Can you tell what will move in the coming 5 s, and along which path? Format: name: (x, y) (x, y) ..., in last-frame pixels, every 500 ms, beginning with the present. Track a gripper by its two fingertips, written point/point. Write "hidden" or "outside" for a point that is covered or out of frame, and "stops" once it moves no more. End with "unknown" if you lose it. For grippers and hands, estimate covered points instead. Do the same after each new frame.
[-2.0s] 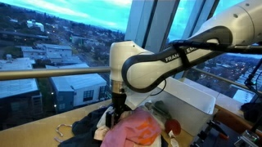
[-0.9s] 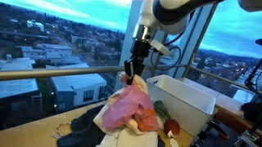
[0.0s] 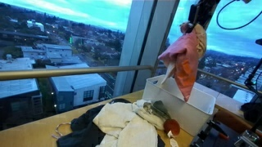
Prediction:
pink and orange cloth: (185, 57) (206, 50) (203, 61) (185, 88) (179, 98) stops
cream towel: (126, 127) (126, 127) (126, 127) (126, 127) (126, 127) (126, 127) (126, 127) (126, 127) (128, 128) (132, 128) (134, 125)
dark navy garment: (108, 128) (108, 128) (108, 128) (108, 128) (108, 128) (108, 128) (108, 128) (108, 128) (111, 128) (115, 127) (121, 123)
lilac checkered garment with straps: (116, 129) (116, 129) (116, 129) (116, 129) (116, 129) (116, 129) (116, 129) (116, 129) (117, 129) (120, 127) (125, 123)
gripper: (189, 34)/(187, 34) (220, 18)/(219, 17) (207, 41)/(205, 40) (196, 55)/(192, 55) (182, 55)/(175, 55) (152, 71)/(144, 76) (127, 95)/(118, 105) (117, 109)/(108, 120) (119, 120)/(111, 132) (121, 117)/(117, 123) (124, 110)/(123, 112)

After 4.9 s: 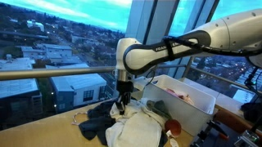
cream towel: (134, 126) (133, 122) (132, 93) (155, 58) (182, 45) (196, 58) (187, 81) (178, 96) stops
gripper: (124, 113)/(123, 114) (123, 101)/(122, 103) (127, 64)/(126, 64) (156, 28)/(155, 27) (188, 19)/(188, 18) (200, 38)/(199, 38) (198, 51)/(196, 50) (190, 44)/(186, 41) (169, 66)/(166, 69) (160, 93)/(156, 104) (149, 93)/(145, 104)

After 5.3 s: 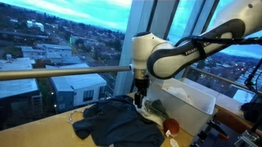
small white cloth: (148, 111) (149, 113) (149, 114) (150, 115) (149, 118) (147, 121) (147, 121) (147, 115) (148, 85) (165, 43) (198, 13)
dark navy garment: (118, 123) (118, 123) (118, 123) (118, 123) (114, 125) (111, 127) (111, 127) (110, 126) (122, 114) (145, 77) (173, 46)
lilac checkered garment with straps: (122, 122) (122, 122) (122, 122) (122, 123) (120, 124) (117, 126) (117, 126) (117, 126) (118, 125) stops
plush radish with green leaves: (166, 119) (166, 119) (166, 119) (166, 119) (165, 121) (165, 123) (165, 123) (164, 123) (157, 123) stops
gripper: (145, 96)/(140, 107) (141, 101)/(136, 112) (144, 103)/(137, 112) (146, 108)/(139, 116) (140, 114)/(132, 125) (139, 115)/(133, 124) (138, 119)/(136, 122) (138, 113)/(137, 115) (143, 76)/(142, 76) (162, 33)/(161, 33) (196, 4)/(196, 3)

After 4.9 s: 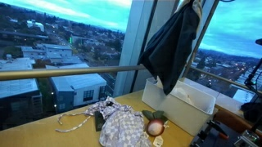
small white cloth: (196, 12) (210, 19) (198, 51) (184, 85) (181, 91) stops
dark navy garment: (171, 46) (189, 45) (181, 65) (171, 86) (169, 90) stops
lilac checkered garment with straps: (120, 125) (120, 125) (120, 125) (120, 125) (120, 125) (120, 125) (120, 125) (120, 126) (121, 126) (121, 125) (123, 106)
gripper: (192, 6)/(191, 5) (208, 7)/(207, 7) (203, 31)/(201, 30) (193, 36)/(190, 32) (165, 62)/(162, 64) (138, 100)/(133, 111) (123, 109)/(117, 122) (124, 118)/(117, 132) (123, 120)/(119, 129) (122, 116)/(121, 118) (129, 84)/(128, 85)

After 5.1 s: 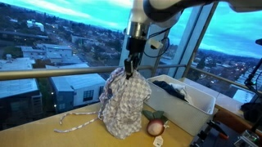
lilac checkered garment with straps: (124, 103) (153, 74) (182, 44) (211, 17) (242, 13) (238, 19) (226, 33) (207, 51) (202, 63) (194, 73) (184, 84)
gripper: (130, 79)/(129, 79) (149, 40)/(148, 40) (181, 13)/(180, 12) outside outside outside (234, 7)/(233, 5) (211, 30)/(211, 29) (206, 41)/(206, 41) (197, 53)/(197, 53) (191, 56)/(190, 56)

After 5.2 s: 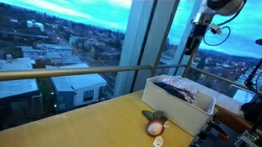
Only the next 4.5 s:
plush radish with green leaves: (155, 123) (155, 123) (155, 123) (155, 123) (155, 123) (155, 123) (155, 123) (156, 124) (150, 114) (152, 84)
gripper: (189, 55)/(186, 55) (179, 55)/(175, 55) (168, 74)/(165, 77) (159, 92)/(156, 98) (155, 105)/(151, 114) (154, 110)/(150, 121) (154, 119)/(150, 131) (156, 125)/(153, 135) (148, 120)/(147, 123) (150, 82)/(149, 83)

